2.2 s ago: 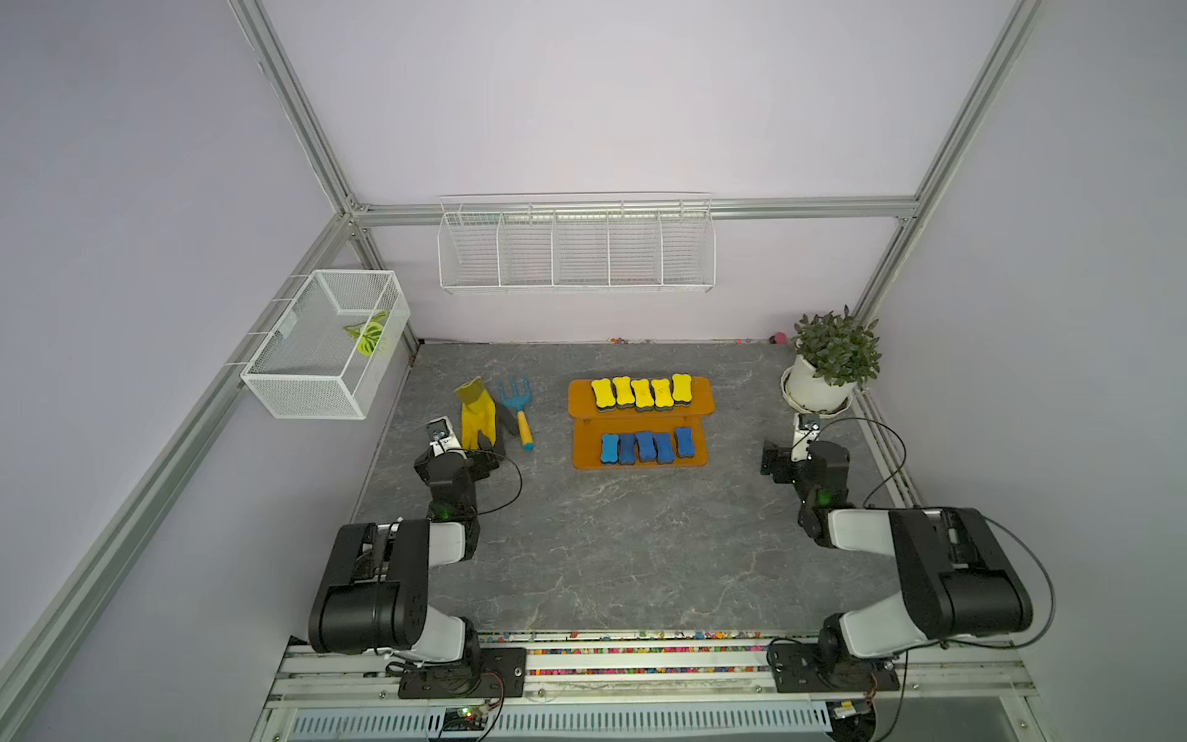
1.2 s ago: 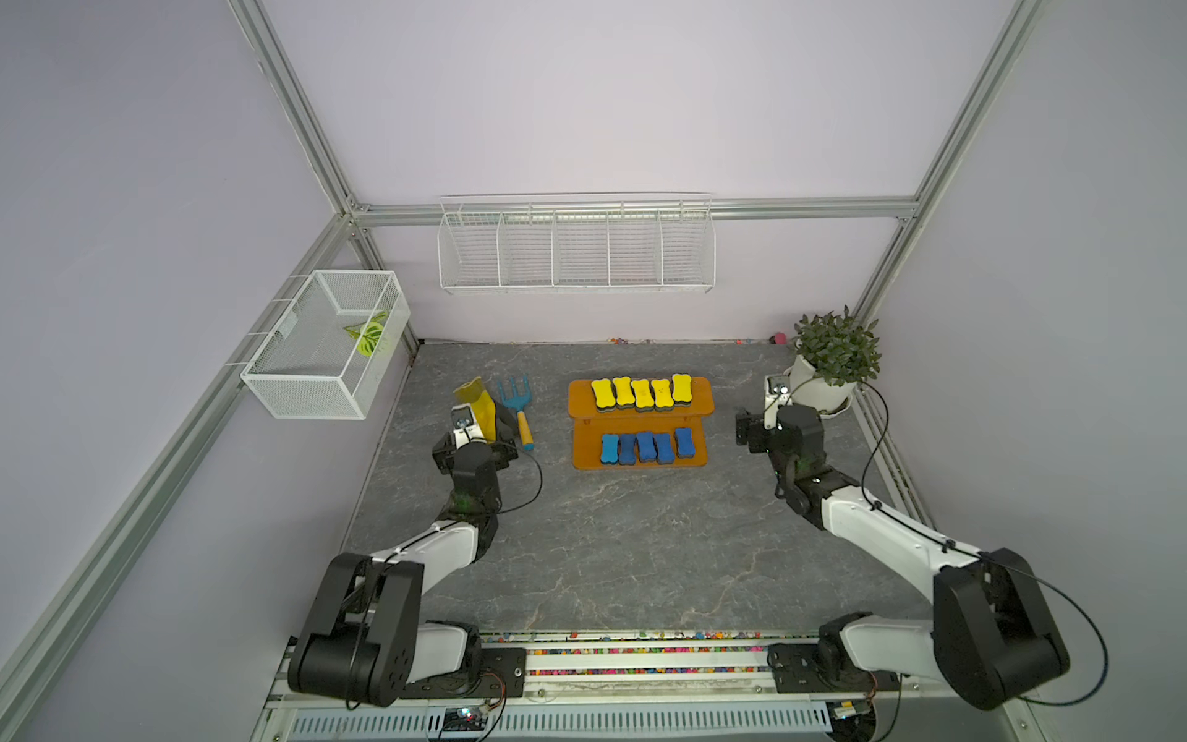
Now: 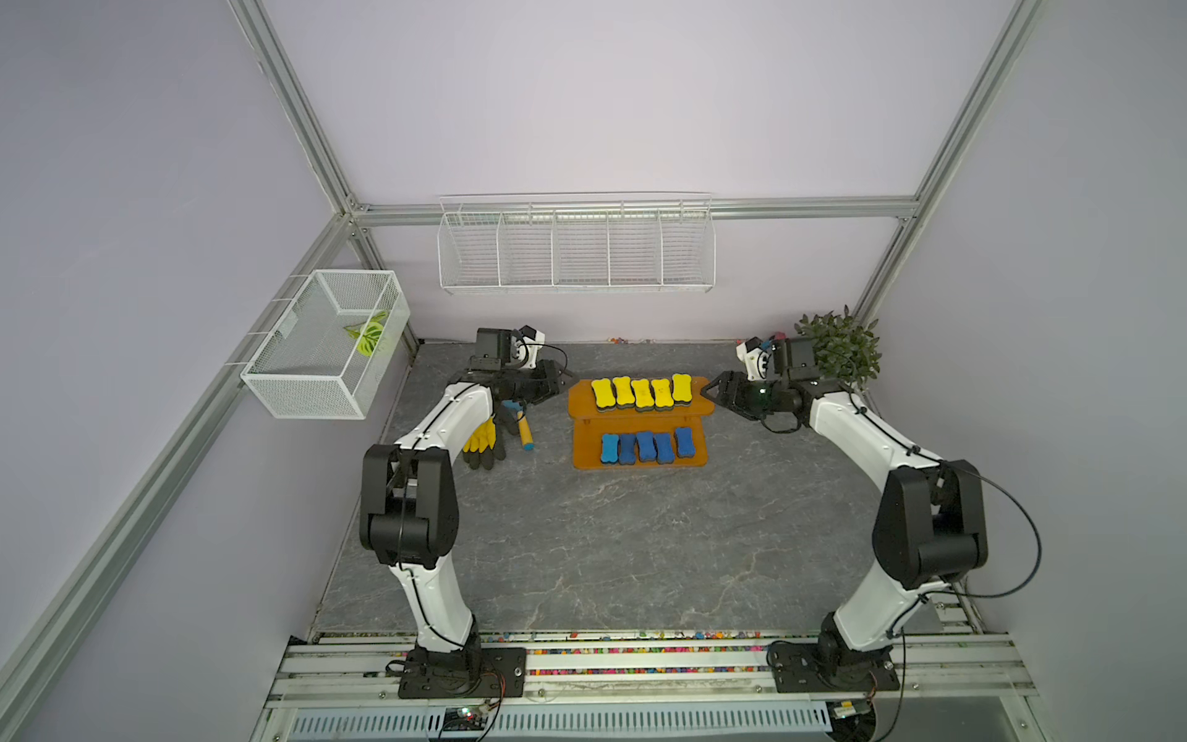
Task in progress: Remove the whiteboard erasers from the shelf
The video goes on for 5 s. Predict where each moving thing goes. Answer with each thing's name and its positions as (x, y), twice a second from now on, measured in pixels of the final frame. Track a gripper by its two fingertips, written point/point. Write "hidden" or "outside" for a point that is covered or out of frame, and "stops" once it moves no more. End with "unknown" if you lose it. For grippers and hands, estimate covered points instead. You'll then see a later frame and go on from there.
orange wooden shelf: (642, 421) (642, 421) (642, 421) (641, 423) (636, 431) (634, 445) stops
yellow eraser: (681, 388) (681, 388) (681, 388) (680, 390) (677, 399) (675, 412) (678, 414) (681, 416) hidden hidden hidden
yellow eraser: (662, 393) (662, 393) (662, 393) (661, 395) (656, 405) (655, 417) stops
yellow eraser: (642, 393) (642, 393) (642, 393) (641, 395) (637, 405) (634, 419) stops
yellow eraser: (623, 391) (623, 391) (623, 391) (622, 393) (617, 402) (614, 417) stops
yellow eraser: (603, 393) (603, 393) (603, 393) (602, 395) (597, 406) (593, 421) stops
light blue eraser: (610, 449) (610, 449) (610, 449) (609, 451) (604, 461) (603, 475) stops
blue eraser: (627, 449) (627, 449) (627, 449) (626, 451) (621, 461) (621, 475) stops
blue eraser: (645, 447) (645, 447) (645, 447) (645, 449) (641, 457) (640, 471) stops
blue eraser: (664, 449) (664, 449) (664, 449) (663, 451) (660, 461) (658, 473) stops
blue eraser: (684, 441) (684, 441) (684, 441) (684, 443) (681, 453) (681, 466) stops
left gripper: (562, 373)/(560, 388) (575, 391)/(569, 403) (576, 394)/(573, 401) (574, 397)/(572, 402) (569, 406)/(567, 411) (566, 421)/(564, 427) (553, 415)/(555, 429) (540, 408)/(545, 432) stops
right gripper: (707, 395)/(707, 384) (703, 397)/(701, 390) (700, 399)/(698, 392) (700, 401)/(698, 395) (695, 410)/(693, 405) (694, 421)/(692, 416) (688, 425)/(684, 408) (683, 429)/(677, 401) stops

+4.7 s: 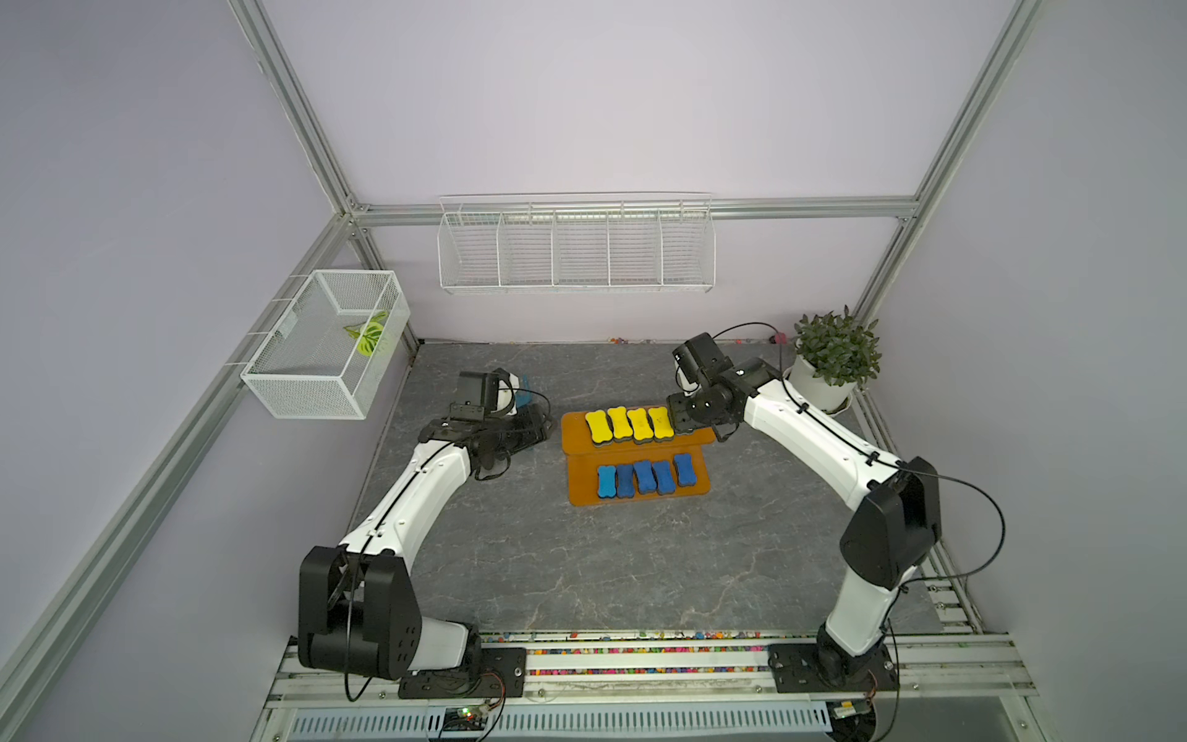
right gripper: (679, 430)/(673, 403) (677, 430)/(672, 403) (680, 431)/(675, 404) (698, 498)/(693, 469) (706, 573)/(702, 540) (708, 603)/(704, 565) (706, 582)/(702, 544) (695, 528)/(689, 492) (668, 447)/(662, 415) (660, 437)/(652, 407) (659, 436)/(651, 408)

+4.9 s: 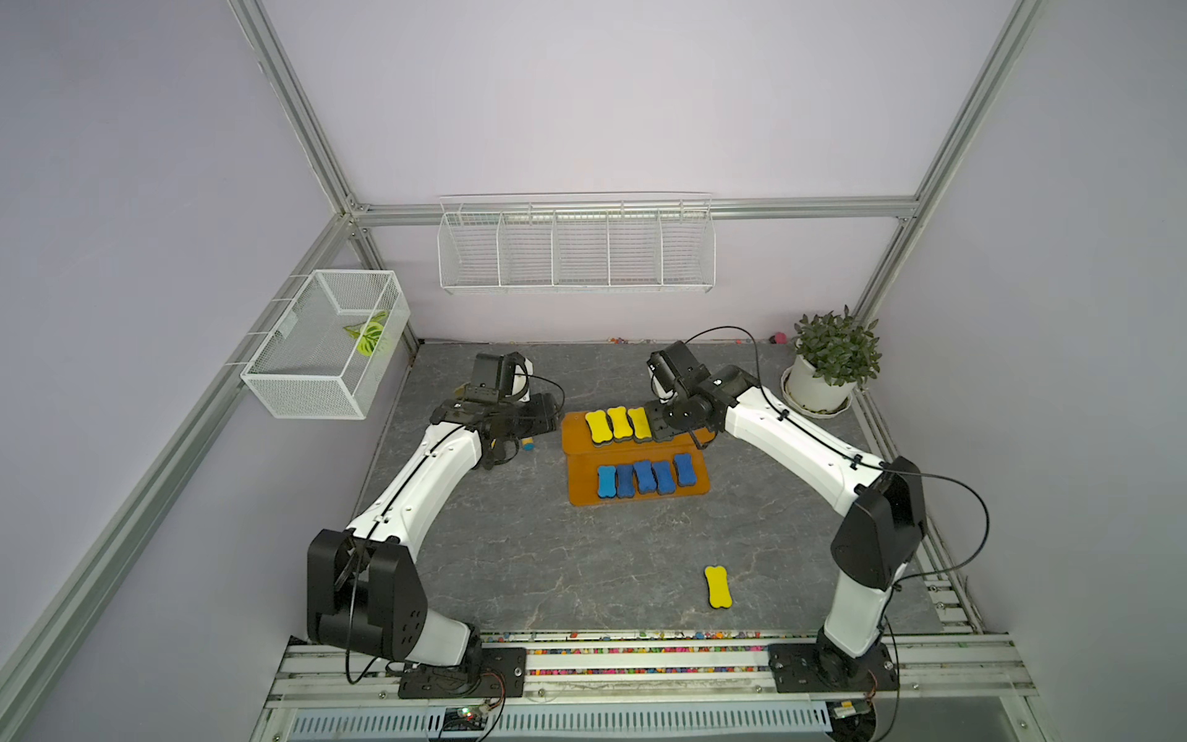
right gripper: (658, 436)/(651, 408) (660, 436)/(653, 408) (662, 436)/(655, 406) (667, 439)/(660, 410) (668, 440)/(660, 410) (662, 440)/(655, 412) (666, 485)/(660, 455) (671, 533)/(665, 501) (673, 576)/(668, 541) (677, 597)/(671, 561) (680, 609)/(674, 571)

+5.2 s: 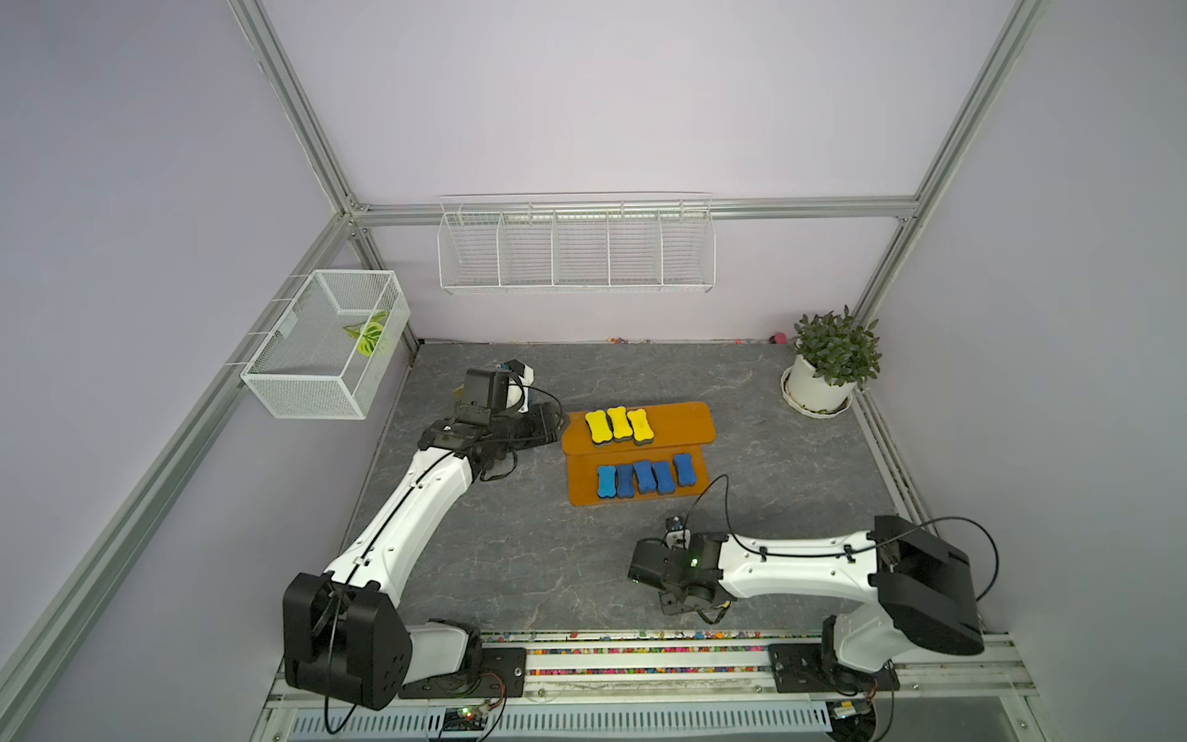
right gripper: (681, 612)/(675, 573) (681, 620)/(675, 579) (678, 612)/(674, 571) (705, 600)/(701, 561) (711, 602)/(707, 563) (713, 606)/(710, 567) (716, 614)/(712, 574) (716, 602)/(712, 563) (687, 504)/(680, 469) (652, 445)/(644, 413) (639, 439)/(631, 407)

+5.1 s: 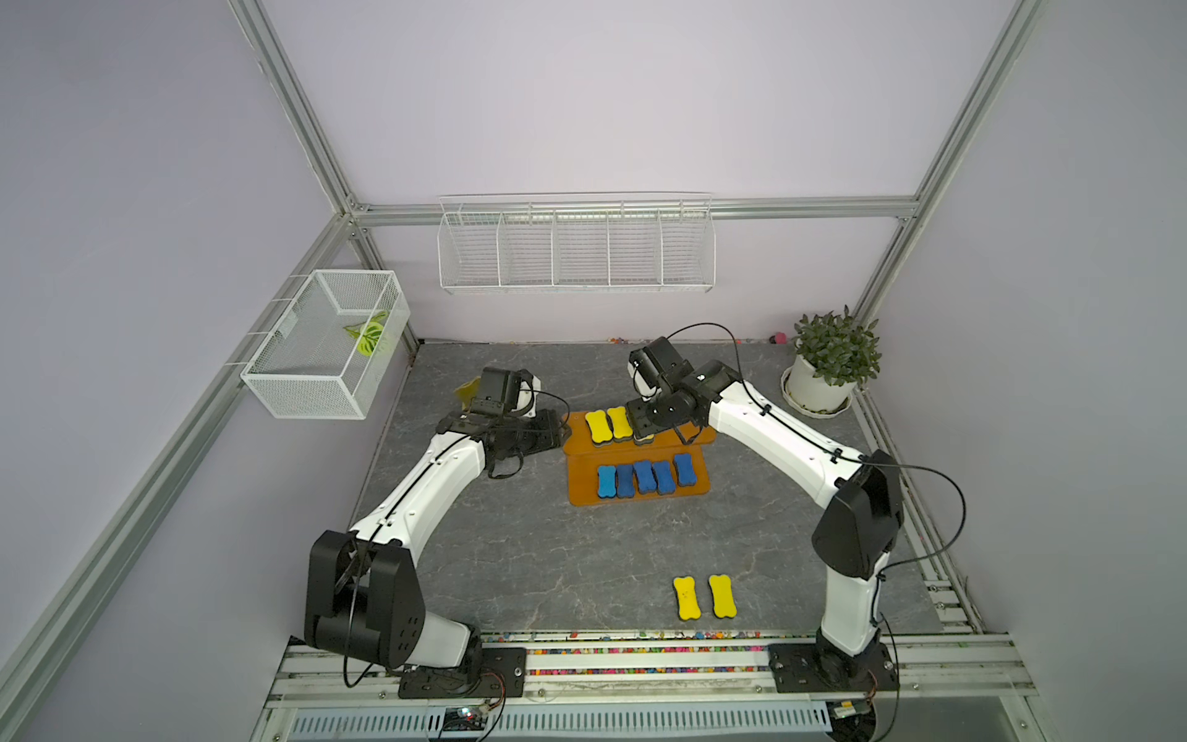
yellow eraser: (640, 427) (644, 425) hidden hidden hidden hidden (658, 587) stops
right gripper: (638, 440)/(631, 408) (642, 438)/(635, 408) (647, 436)/(640, 406) (651, 438)/(643, 408) (660, 491)/(652, 458) (650, 585)/(642, 550) (650, 603)/(638, 568) stops

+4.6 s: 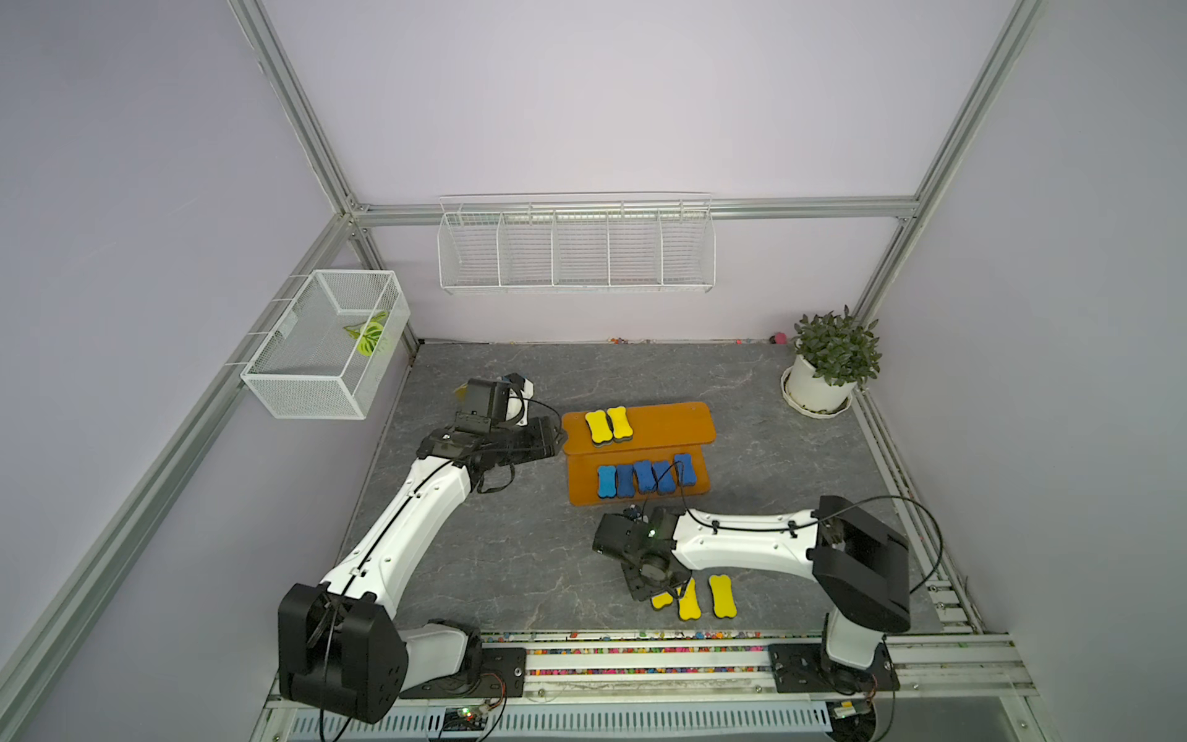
right gripper: (647, 601)/(634, 569) (647, 608)/(636, 573) (646, 610)/(637, 574) (646, 589)/(639, 552) (644, 488)/(637, 455) (624, 441)/(616, 410) stops

